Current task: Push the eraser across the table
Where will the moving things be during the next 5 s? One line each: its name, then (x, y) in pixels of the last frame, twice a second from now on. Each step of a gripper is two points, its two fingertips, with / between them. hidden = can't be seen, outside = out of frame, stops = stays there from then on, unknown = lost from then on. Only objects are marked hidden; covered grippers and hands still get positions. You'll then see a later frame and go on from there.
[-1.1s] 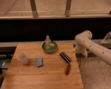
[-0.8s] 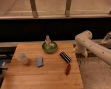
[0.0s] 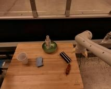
black eraser with white stripes: (66, 57) (66, 57) (66, 57) (66, 57) (66, 57) (66, 57) (66, 57) (66, 57) (65, 58) (63, 58) (59, 58)
robot's right gripper: (72, 53)/(85, 56) (73, 53)/(84, 56) (76, 54)/(81, 55) (76, 50)/(76, 50) (71, 50)/(72, 50) (71, 50)/(72, 50) (72, 51)/(72, 51) (71, 53)/(71, 53) (70, 55)/(70, 55) (67, 58)/(67, 57) (62, 58)/(63, 57)

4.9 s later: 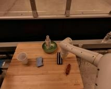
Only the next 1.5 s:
black eraser with white stripes: (60, 58) (58, 57) (55, 57) (52, 56)
robot's right gripper: (63, 58)/(64, 58) (60, 57)/(61, 56) (57, 56)/(58, 56) (51, 54)/(51, 54)

